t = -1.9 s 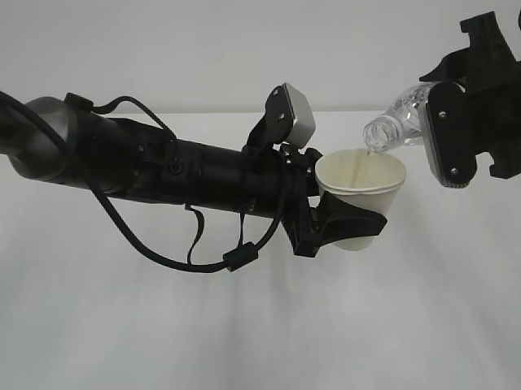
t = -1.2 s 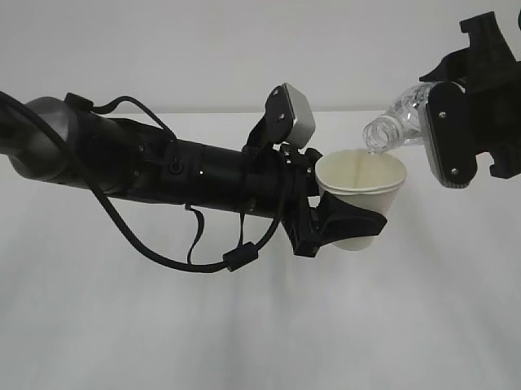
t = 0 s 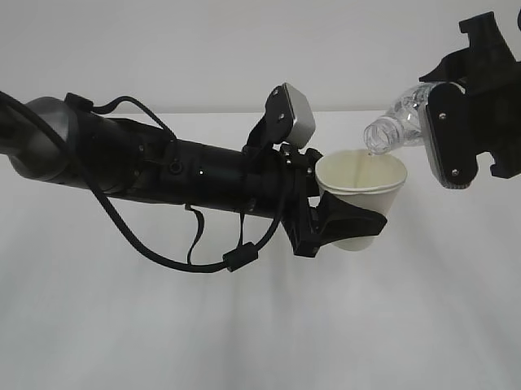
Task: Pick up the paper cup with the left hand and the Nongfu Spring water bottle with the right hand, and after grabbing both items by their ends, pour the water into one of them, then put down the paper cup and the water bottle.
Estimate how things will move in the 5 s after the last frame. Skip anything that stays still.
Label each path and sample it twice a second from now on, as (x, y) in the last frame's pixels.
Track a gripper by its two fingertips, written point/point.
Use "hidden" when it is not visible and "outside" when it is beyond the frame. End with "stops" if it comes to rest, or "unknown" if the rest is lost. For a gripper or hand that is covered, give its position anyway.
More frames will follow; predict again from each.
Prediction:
robot's right gripper: (433, 118)/(423, 80) (433, 118)/(423, 80) (433, 118)/(423, 80) (433, 118)/(423, 80) (434, 111)/(424, 73) (434, 111)/(423, 73) (434, 111)/(424, 73) (434, 111)/(424, 73) (434, 111)/(424, 73) (435, 106)/(424, 68) (428, 107)/(416, 69)

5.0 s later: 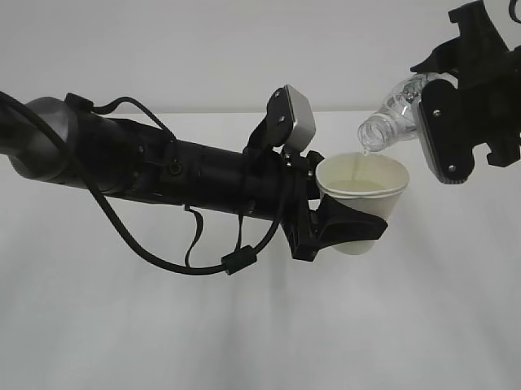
clear water bottle with green label: (428, 102) (428, 102) (426, 102) (426, 101) (425, 100) (424, 97) (424, 91) (423, 82) (423, 71) (443, 68) (450, 67)
robot's right gripper: (428, 107)/(416, 69) (428, 107)/(417, 69) (429, 106)/(418, 68) (429, 106)/(418, 68) (427, 107)/(419, 68) (420, 110)/(417, 69) (414, 111)/(418, 69) (409, 110)/(422, 70) (404, 107)/(428, 74) (414, 96)/(446, 75) (417, 94)/(450, 75)

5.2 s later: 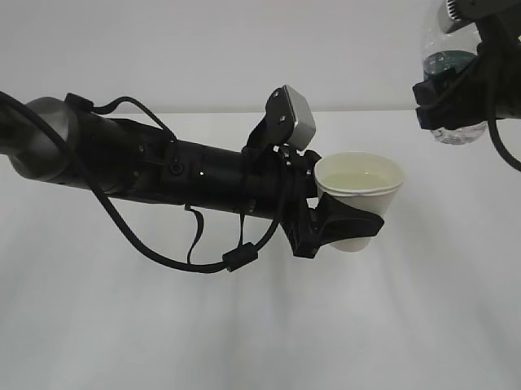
clear water bottle with green label: (452, 67) (494, 67) (476, 80) (447, 84) (432, 81) (437, 80) (442, 81) (452, 101) (439, 123) (432, 137) (427, 150)
robot's right gripper: (428, 92)/(462, 76) (460, 91)/(496, 79) (443, 108)/(476, 96) (418, 119)/(445, 108) (393, 117)/(415, 100) (403, 96)/(427, 84) (416, 113)/(441, 107) (427, 127)/(452, 123) (415, 148)/(439, 144) (408, 164)/(431, 160) (404, 176)/(426, 172)

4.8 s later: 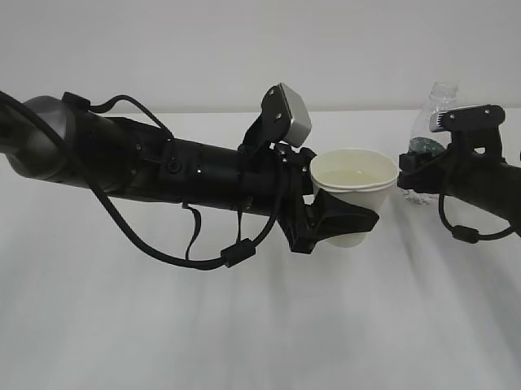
white paper cup: (353, 196) (353, 195) (353, 195) (353, 194) (350, 191) (341, 182) (308, 162) (252, 137) (200, 120) (165, 116) (144, 130)
clear water bottle with green label: (429, 147) (425, 154) (420, 155) stops
robot's left gripper: (379, 191)/(393, 218) (379, 190)/(393, 217) (379, 190)/(393, 217) (379, 190)/(393, 217) (379, 188)/(394, 215) (373, 181)/(390, 206) (328, 153)/(345, 172) (265, 129)/(282, 143) (216, 115)/(232, 126) (180, 111)/(197, 121) (160, 128)/(177, 136)
robot's right gripper: (407, 170)/(429, 165) (404, 176)/(426, 172) (392, 175)/(423, 168) (393, 171)/(428, 163) (409, 158)/(448, 149) (433, 150)/(478, 140) (461, 125)/(513, 113) (470, 120)/outside (479, 121)/outside (479, 123)/outside (478, 126)/outside

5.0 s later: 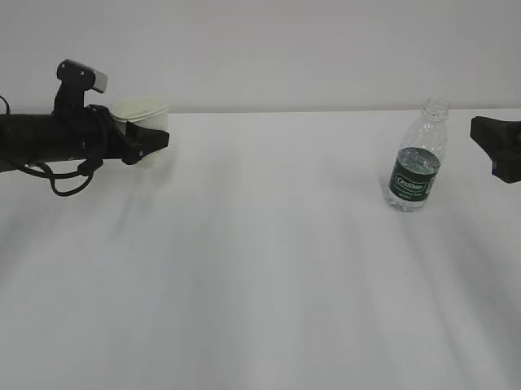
white paper cup: (142, 132) (150, 150) (152, 153) (156, 164) stops
robot's left gripper: (160, 131)/(177, 139) (165, 145)/(182, 153) (166, 144)/(183, 153) (169, 157)/(186, 166) (168, 155)/(184, 165) (168, 150)/(190, 163) (167, 153)/(189, 166) (145, 158)/(166, 172) (150, 168)/(169, 183) (129, 161)/(148, 176) (112, 114)/(133, 129)
robot's right gripper: (479, 127)/outside (478, 135)/outside (478, 138)/outside (478, 142)/outside stops

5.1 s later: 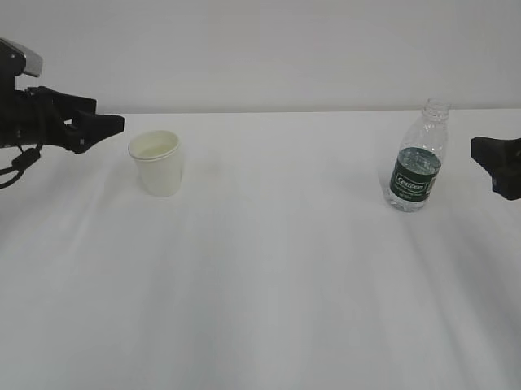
robot's left gripper: (107, 98)/(129, 112) (61, 30)/(93, 46) outside/(27, 25) outside/(25, 69) outside outside outside outside outside outside outside
robot's right gripper: (478, 145)/outside (478, 144)/outside (477, 142)/outside (477, 142)/outside (480, 137)/outside (514, 111)/outside outside outside outside outside outside

